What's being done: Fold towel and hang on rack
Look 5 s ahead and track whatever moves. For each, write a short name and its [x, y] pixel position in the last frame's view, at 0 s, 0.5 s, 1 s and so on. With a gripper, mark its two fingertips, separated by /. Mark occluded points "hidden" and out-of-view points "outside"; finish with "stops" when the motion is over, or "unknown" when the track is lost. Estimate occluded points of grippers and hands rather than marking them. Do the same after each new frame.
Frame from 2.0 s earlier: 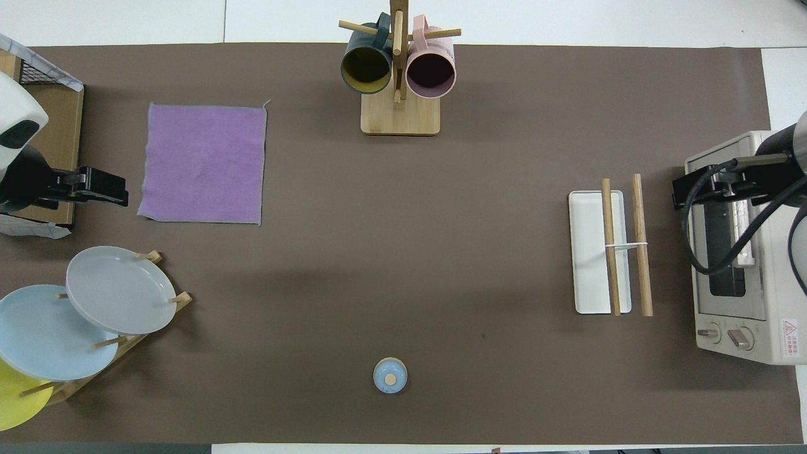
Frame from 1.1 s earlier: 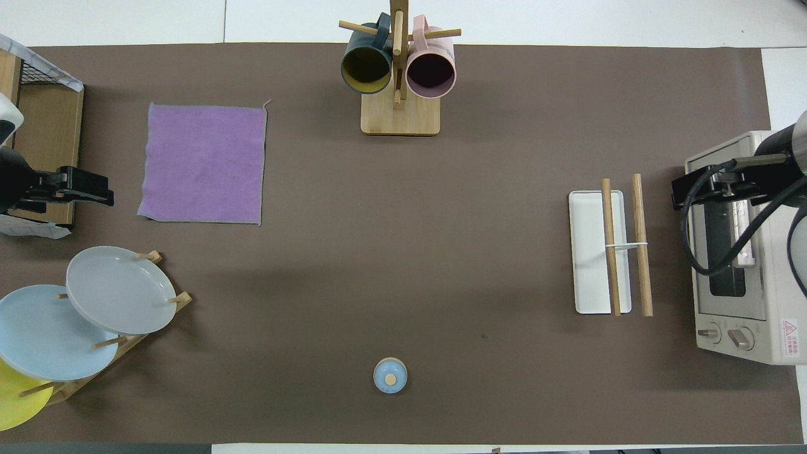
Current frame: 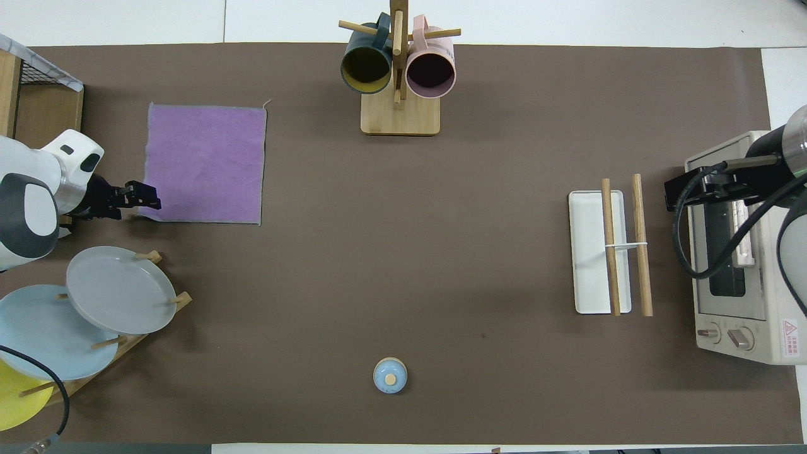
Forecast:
purple and grey towel: [204, 164] [204, 164] [204, 164] [204, 164] [204, 164] [211, 165] [235, 173] [251, 179] stops
robot's left gripper: [155, 201]/[117, 211] [159, 206]/[129, 215] [158, 208]/[137, 215] [152, 209]/[145, 211] [151, 209]/[150, 209] [176, 188]/[175, 188] [273, 225]/[273, 224] [276, 225]/[245, 216] [245, 205]/[201, 203] [251, 210]/[213, 215] [255, 212]/[223, 218]

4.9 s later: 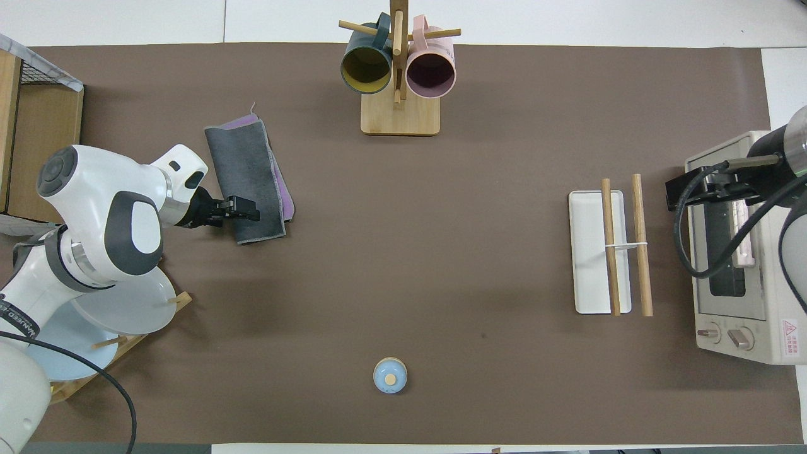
purple and grey towel: [251, 179] [251, 179] [251, 179] [251, 179] [251, 172] [244, 182] [276, 191] [342, 223] [398, 231] [406, 230] [411, 231]
robot's left gripper: [255, 212]/[221, 218] [254, 214]/[227, 219] [248, 215]/[236, 217] [242, 216]/[241, 216] [240, 198]/[239, 199] [236, 176]/[236, 177] [267, 173]/[266, 174] [348, 198]/[348, 199] [408, 206]/[408, 208] [422, 211]/[422, 213] [431, 214]/[431, 216]
robot's right gripper: [745, 195]/[673, 200] [745, 195]/[673, 200] [745, 195]/[673, 200] [745, 195]/[673, 200] [744, 198]/[672, 204] [733, 206]/[663, 211] [652, 222]/[597, 195] [550, 222]/[531, 157] [505, 234]/[499, 164] [471, 242]/[466, 176] [445, 242]/[439, 181]

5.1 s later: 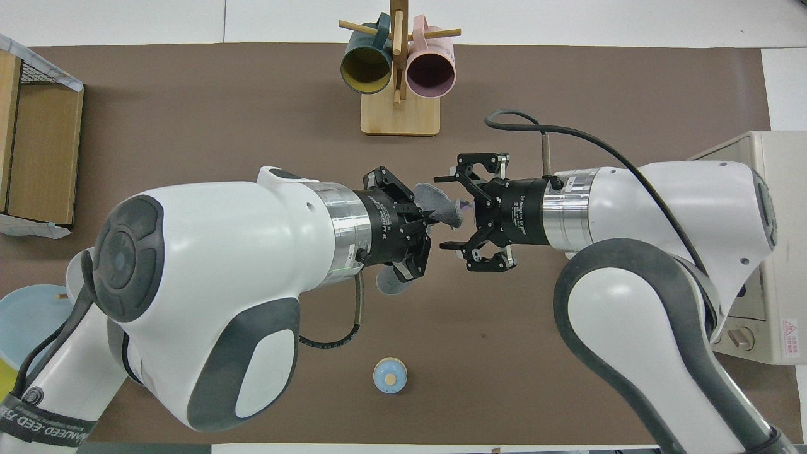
purple and grey towel: [412, 232] [416, 232] [425, 227] [489, 237] [561, 236] [609, 242] [625, 238] [631, 237] [625, 240] stops
robot's left gripper: [432, 215]/[432, 217] [432, 217]/[433, 218] [431, 214]/[437, 232] [374, 170]/[384, 235] [270, 152]/[253, 211] [217, 151]/[182, 196] [153, 175]/[95, 196] [120, 205]/[53, 213] [116, 209]/[48, 215] [121, 213]/[52, 218] [123, 214]/[54, 219]
robot's right gripper: [440, 236]/[435, 183] [431, 206]/[430, 202] [432, 206]/[432, 204] [500, 218]/[500, 217] [573, 230]/[572, 229] [648, 228]/[647, 227] [674, 224]/[673, 224] [681, 225]/[680, 225] [691, 227]/[670, 227] [726, 219]/[673, 223] [761, 194]/[698, 208]

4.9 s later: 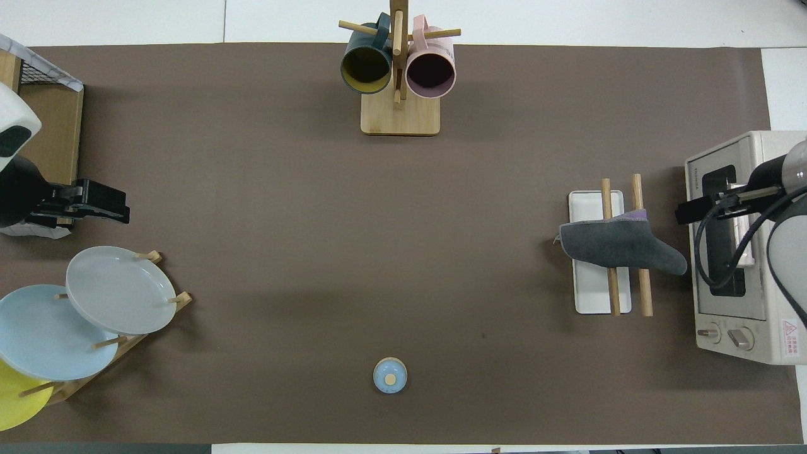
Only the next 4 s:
robot's right gripper: [749, 198]/[688, 211] [763, 182]/[692, 192] [764, 195]/[690, 202] [770, 201]/[696, 207] [779, 201]/[705, 203] stops

